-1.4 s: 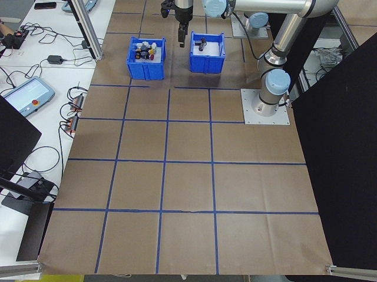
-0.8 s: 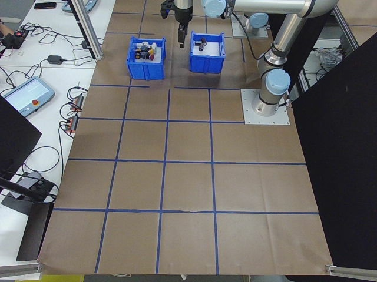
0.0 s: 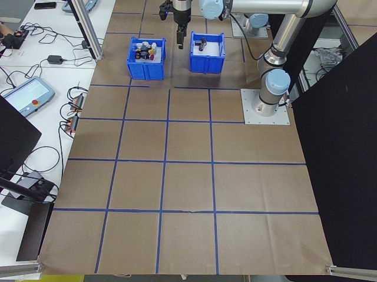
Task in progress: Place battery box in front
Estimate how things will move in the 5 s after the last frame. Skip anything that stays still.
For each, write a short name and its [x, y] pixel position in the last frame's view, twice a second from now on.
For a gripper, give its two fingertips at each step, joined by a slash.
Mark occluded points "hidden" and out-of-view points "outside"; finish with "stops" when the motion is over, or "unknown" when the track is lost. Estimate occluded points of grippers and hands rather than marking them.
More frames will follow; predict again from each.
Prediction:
blue bin with colorful buttons: [146, 58] [146, 58] [146, 58] [146, 58] [146, 58] [146, 58] [146, 58] [146, 58] [146, 58] [146, 57] [141, 51]
left gripper: outside outside outside outside [142, 13]/[157, 16] [145, 21]/[160, 23] [149, 34]/[165, 36] [154, 48]/[170, 49] [157, 53]/[170, 54] [160, 54]/[168, 55] [156, 45]/[162, 46]
right gripper: [180, 49]/[181, 43] [183, 49]/[183, 43] [185, 48]/[185, 42] [189, 48]/[191, 43] [199, 46]/[210, 44] [206, 46]/[221, 45] [211, 46]/[226, 46] [216, 46]/[230, 46] [217, 47]/[228, 47] [216, 47]/[225, 48] [217, 47]/[222, 48]

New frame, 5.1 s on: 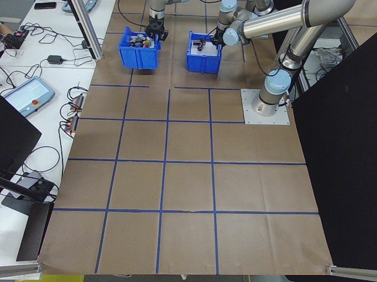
blue bin with colorful buttons: [140, 49] [144, 30] [149, 10] [158, 4] [166, 2] [172, 1] [179, 3] [185, 6] [191, 10] [193, 20] [195, 29]
blue bin with dark batteries: [204, 52] [195, 54] [186, 55] [172, 52] [156, 48] [140, 44] [138, 43] [141, 43] [143, 43] [144, 44] [145, 46]
left gripper: [156, 42]/[160, 43] outside outside outside outside outside outside outside [205, 9]/[208, 9] [207, 16]/[211, 16] [210, 23]/[213, 23]
right gripper: [217, 48]/[221, 48] [209, 48]/[213, 48] [202, 48]/[206, 49] [188, 45]/[193, 45] [173, 41]/[177, 41] [156, 38]/[160, 38] [153, 37]/[157, 38] [155, 38]/[160, 38] [157, 38]/[162, 39] [158, 38]/[165, 40] [159, 39]/[168, 41]

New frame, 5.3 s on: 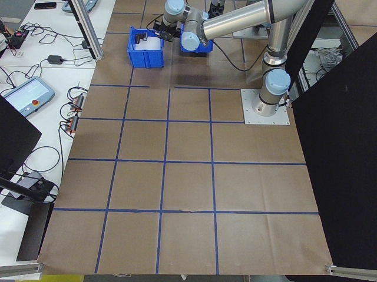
blue bin with colorful buttons: [197, 35] [198, 39] [199, 44] [200, 47] stops
left gripper: [211, 26]/[214, 27] [212, 31]/[216, 32] [214, 35]/[218, 36] [209, 39]/[221, 40] outside outside outside outside outside outside outside
right gripper: [160, 39]/[169, 42] [174, 44]/[176, 41] [187, 49]/[183, 40] [183, 52]/[183, 45] [184, 50]/[184, 43] stops

